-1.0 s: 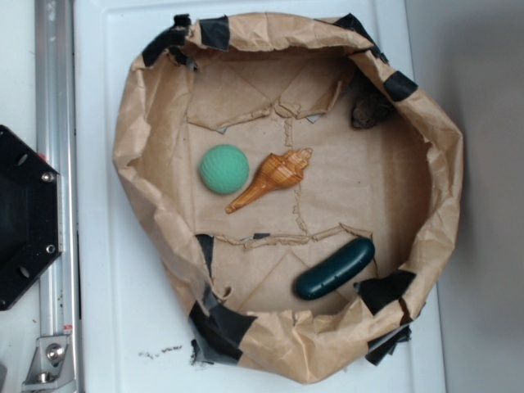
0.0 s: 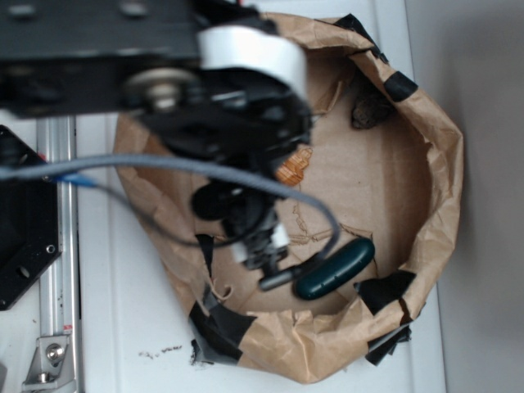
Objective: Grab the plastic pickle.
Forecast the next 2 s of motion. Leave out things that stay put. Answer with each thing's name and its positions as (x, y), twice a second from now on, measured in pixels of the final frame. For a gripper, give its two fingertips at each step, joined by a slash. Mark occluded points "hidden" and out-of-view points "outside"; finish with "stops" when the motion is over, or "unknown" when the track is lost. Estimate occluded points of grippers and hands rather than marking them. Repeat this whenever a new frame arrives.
black robot gripper: (255, 233)/(233, 147) (328, 256)/(302, 171) (348, 295)/(321, 217) (328, 257)/(315, 224) (312, 216)/(301, 178)

